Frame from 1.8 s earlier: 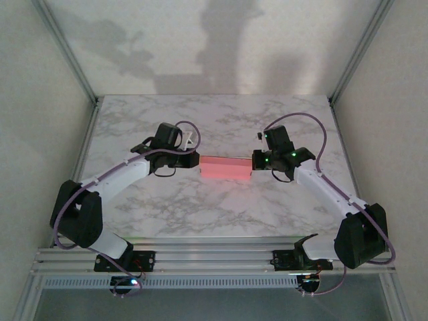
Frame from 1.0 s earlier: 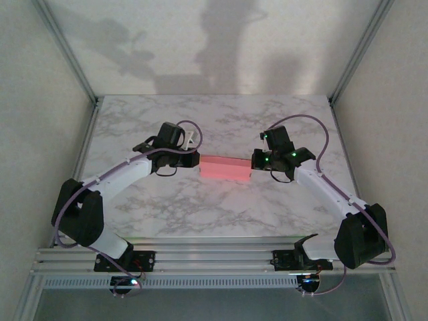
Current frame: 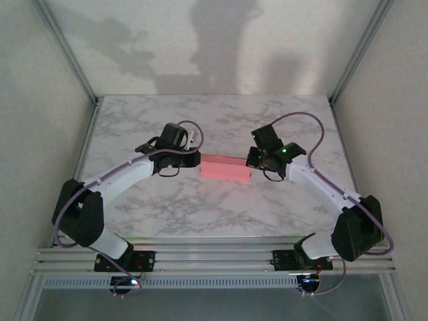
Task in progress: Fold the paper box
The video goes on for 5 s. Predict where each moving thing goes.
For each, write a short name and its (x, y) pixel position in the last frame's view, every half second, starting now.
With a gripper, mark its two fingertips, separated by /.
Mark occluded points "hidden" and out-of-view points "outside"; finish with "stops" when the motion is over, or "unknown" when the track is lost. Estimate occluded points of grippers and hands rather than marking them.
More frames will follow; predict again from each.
robot's left gripper: (200, 159)/(200, 159) (200, 159)/(200, 159) (199, 161)/(200, 161) (198, 161)/(199, 161) (198, 161)/(198, 161) (199, 162)/(199, 162) (197, 162)/(200, 162) (195, 164)/(200, 163) (195, 154)/(200, 153) (209, 159)/(212, 158) (216, 167)/(219, 167)
robot's right gripper: (254, 161)/(254, 161) (254, 160)/(254, 160) (254, 160)/(254, 160) (253, 160)/(253, 160) (251, 161)/(256, 162) (253, 151)/(262, 154) (249, 151)/(258, 154) (249, 150)/(253, 151) stops

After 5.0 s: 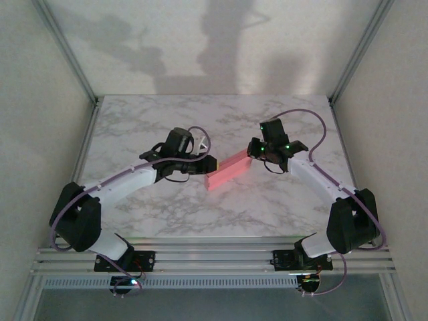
robot's left gripper: (216, 167)/(219, 166) (218, 169)/(220, 169) (219, 170)/(221, 171) (220, 172)/(222, 172) (220, 172)/(222, 172) (220, 172)/(222, 172) (220, 172)/(222, 172) (220, 172)/(222, 172) (224, 175)/(226, 176) (235, 184)/(241, 185) (199, 147)/(216, 147)
robot's right gripper: (251, 149)/(253, 150) (251, 150)/(253, 151) (255, 148)/(260, 150) (251, 147)/(251, 147) (253, 149)/(253, 149) (253, 142)/(253, 142) (252, 149)/(252, 149) (251, 147)/(251, 147) (252, 151)/(252, 151) (260, 160)/(263, 161) (259, 149)/(279, 154)

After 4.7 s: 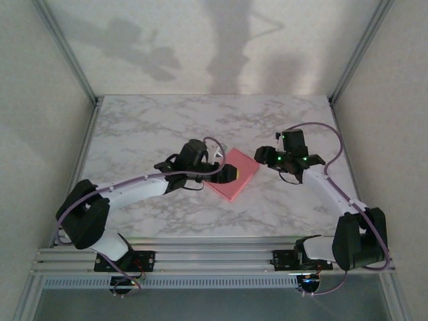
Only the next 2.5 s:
robot's left gripper: (228, 173)/(238, 174) (170, 138)/(190, 137) (117, 154)/(141, 146) (111, 159)/(134, 152) stops
robot's right gripper: (257, 156)/(268, 160) (267, 145)/(289, 150) (279, 155)/(303, 160) (283, 162)/(307, 165) (280, 158)/(303, 160) (277, 157)/(299, 157)

